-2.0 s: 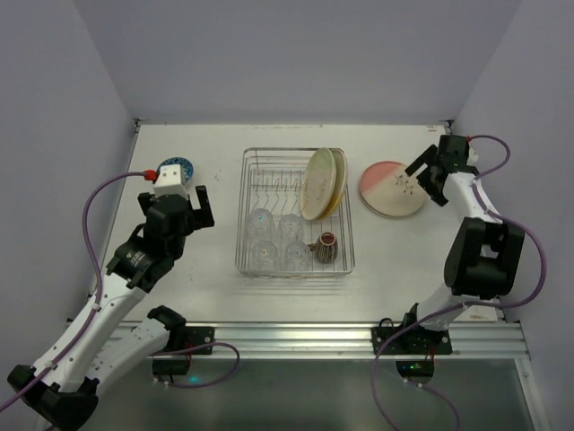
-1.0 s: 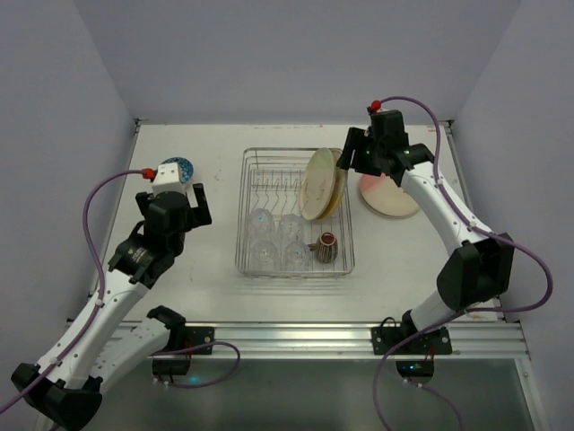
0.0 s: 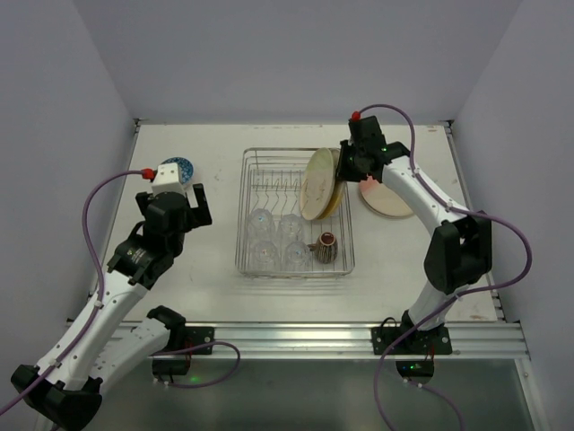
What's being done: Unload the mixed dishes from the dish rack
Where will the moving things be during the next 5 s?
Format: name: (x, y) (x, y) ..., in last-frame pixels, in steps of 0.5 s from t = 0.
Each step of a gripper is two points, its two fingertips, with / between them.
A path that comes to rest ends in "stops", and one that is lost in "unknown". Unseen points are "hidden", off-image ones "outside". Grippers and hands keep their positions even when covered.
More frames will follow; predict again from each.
cream and yellow plate: (330, 183) (330, 183) (344, 173) (399, 151) (433, 177) (421, 182) (410, 186) (402, 186) (396, 186) stops
robot's right gripper: (337, 177)/(340, 177) (339, 176)/(342, 177) (350, 165)/(353, 166) (414, 148)/(417, 149) (436, 182)/(438, 184) (428, 181)/(429, 183) (421, 191)/(422, 193) (419, 181)/(422, 193) (405, 184)/(417, 204) (401, 184)/(417, 205) (402, 182)/(423, 202)

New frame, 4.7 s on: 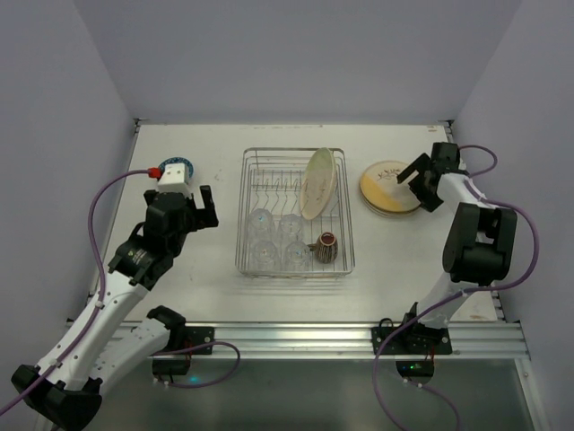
cream and green plate: (317, 184) (317, 184) (317, 184) (317, 184) (317, 184) (317, 183) (318, 183) (326, 174) (385, 169) (417, 180) (410, 183)
robot's left gripper: (177, 207)/(212, 204) (177, 207)/(212, 204) (164, 207)/(199, 200) (164, 207)/(199, 200) (166, 207)/(202, 201) stops
robot's right gripper: (401, 183)/(419, 203) (403, 178)/(424, 198) (368, 137)/(394, 148) (322, 164)/(345, 167) (320, 171)/(335, 171) (325, 175)/(330, 176) (325, 175)/(328, 175) (332, 167)/(336, 168) (391, 154)/(394, 155) (431, 187)/(433, 190) (424, 180)/(425, 182)

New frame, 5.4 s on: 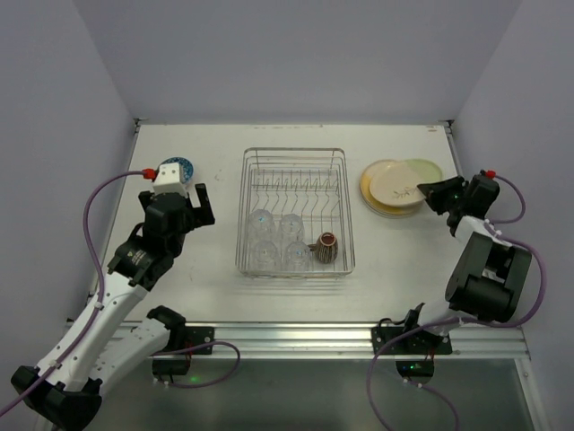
cream and green plate: (406, 183) (404, 186) (400, 185) (395, 186) stops
robot's right gripper: (420, 186)/(421, 188) (417, 186)/(420, 196) (412, 187)/(419, 200) (409, 190)/(420, 205) (407, 187)/(422, 203) (410, 175)/(432, 195) (363, 168)/(392, 177) (318, 216)/(348, 211) (312, 237)/(339, 227) (314, 245)/(337, 236) (318, 248)/(336, 240)

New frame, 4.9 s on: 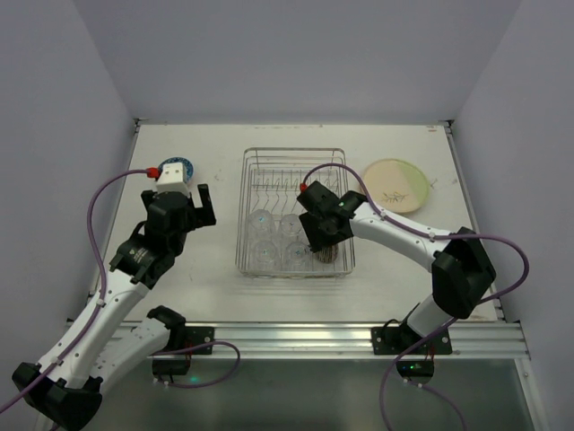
brown striped mug: (326, 247) (326, 238) (331, 212) (324, 196) (304, 199) (286, 202) (267, 186) (243, 168) (224, 170) (213, 179) (213, 183)
robot's left gripper: (172, 207)/(207, 203) (173, 207)/(208, 203) (180, 208)/(214, 205) (253, 205)/(270, 215) (278, 205)/(277, 232) (284, 212)/(284, 222) (282, 210)/(282, 210) (245, 171)/(245, 171) (229, 171)/(229, 171) (222, 180)/(223, 180) (224, 185)/(225, 185)
robot's right gripper: (318, 248)/(336, 240) (320, 243)/(338, 236) (329, 214)/(349, 210) (326, 186)/(341, 185) (300, 193)/(308, 191) (292, 201)/(298, 199) (289, 200)/(300, 197) (339, 182)/(368, 184) (344, 193)/(375, 192) (344, 199)/(375, 198) (341, 202)/(371, 200)

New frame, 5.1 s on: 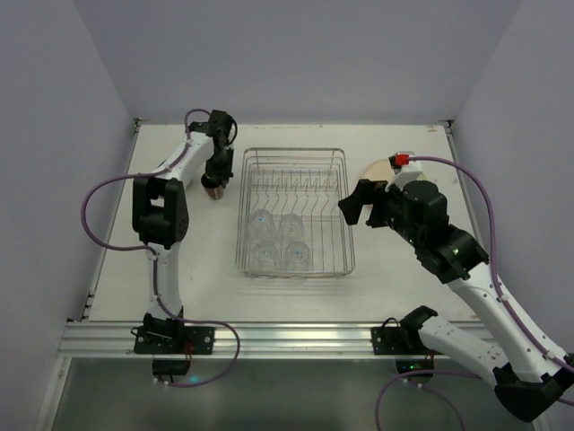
clear drinking glass: (297, 256) (297, 256) (297, 256) (297, 256) (297, 256) (300, 250) (309, 229) (317, 195) (306, 193) (287, 164) hidden
robot's left gripper: (223, 186)/(225, 186) (207, 179)/(235, 181) (169, 162)/(204, 157) (168, 205)/(202, 201) (174, 207)/(207, 205) (176, 207)/(209, 205) (196, 191)/(226, 191) (277, 188)/(281, 203) (293, 197)/(289, 209) (295, 190)/(295, 190) (203, 170)/(203, 170)
robot's right gripper: (341, 202)/(371, 200) (336, 207)/(365, 203) (298, 235)/(327, 224) (288, 260)/(313, 241) (288, 265)/(308, 244) (291, 264)/(306, 248) (304, 231)/(325, 218) (319, 194)/(334, 187) (310, 204)/(316, 191) (309, 197)/(323, 181) (337, 187)/(367, 183)

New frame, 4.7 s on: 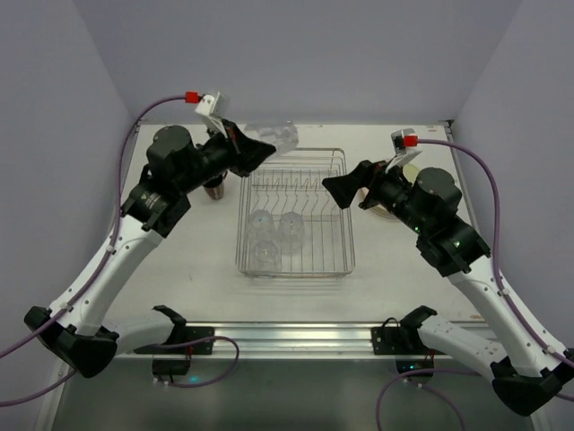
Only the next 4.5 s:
clear drinking glass: (272, 138) hidden (174, 218) stops
robot's left gripper: (274, 147)/(274, 147) (184, 185)/(184, 185) (187, 214)/(187, 214) (184, 217)/(184, 217) (176, 214)/(193, 212) (155, 186)/(190, 181) (174, 206)/(206, 205) stops
robot's right gripper: (325, 180)/(351, 173) (337, 190)/(369, 185) (337, 195)/(367, 189) (334, 197)/(364, 191) (328, 203)/(357, 195) (291, 233)/(318, 220) (279, 222)/(305, 206) (279, 224)/(305, 212) (280, 229)/(307, 219) (284, 229)/(306, 222)

